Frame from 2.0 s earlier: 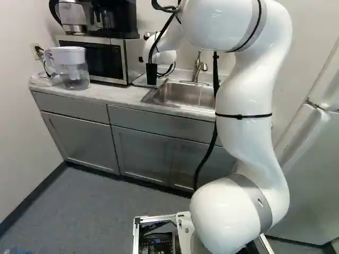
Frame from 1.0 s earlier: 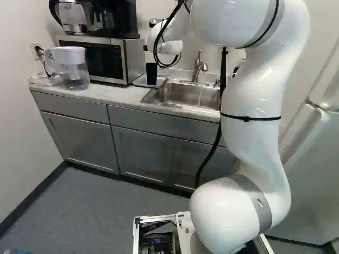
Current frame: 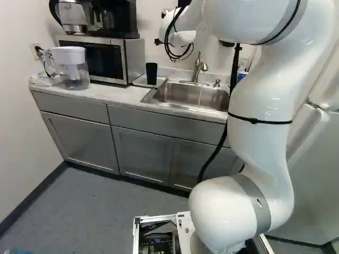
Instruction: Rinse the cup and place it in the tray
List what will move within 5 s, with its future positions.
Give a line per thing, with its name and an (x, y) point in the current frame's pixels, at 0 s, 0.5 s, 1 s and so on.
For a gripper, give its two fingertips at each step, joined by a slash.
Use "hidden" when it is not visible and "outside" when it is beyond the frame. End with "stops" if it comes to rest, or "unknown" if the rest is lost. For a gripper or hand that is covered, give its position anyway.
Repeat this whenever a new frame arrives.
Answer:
black gripper with orange fingertips: (157, 44)/(177, 49) (161, 44)/(181, 51) (165, 44)/(185, 53) (169, 44)/(188, 54) (173, 43)/(192, 54) (176, 43)/(195, 53) (179, 43)/(197, 53) (180, 43)/(199, 53) (182, 44)/(200, 53) stops

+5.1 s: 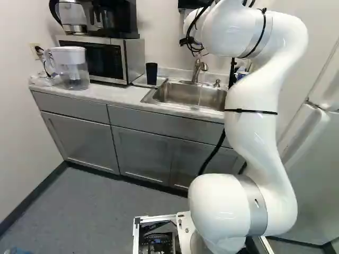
black gripper with orange fingertips: (181, 47)/(200, 55) (181, 48)/(199, 56) (180, 50)/(199, 57) (179, 50)/(198, 57) (177, 50)/(197, 57) (173, 52)/(193, 58) (173, 59)/(195, 63) (174, 66)/(198, 68) (180, 71)/(204, 74) (186, 72)/(211, 75) (186, 72)/(211, 75)

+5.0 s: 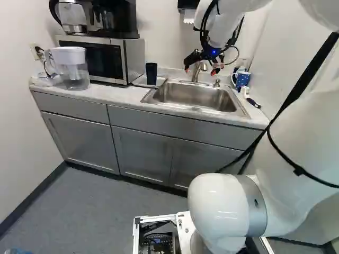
black gripper with orange fingertips: (186, 72)/(211, 75) (186, 73)/(211, 75) (186, 73)/(211, 75) (186, 73)/(211, 77) (186, 74)/(211, 78) (186, 74)/(211, 77) (186, 74)/(211, 78) (185, 75)/(210, 78) (183, 80)/(208, 86) (180, 86)/(206, 94) (178, 96)/(203, 106)

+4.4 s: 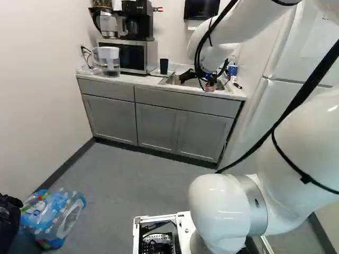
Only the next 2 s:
black gripper with orange fingertips: (181, 84)/(207, 92) (179, 94)/(204, 104) (177, 103)/(201, 116) (175, 112)/(201, 134) (174, 117)/(200, 143)

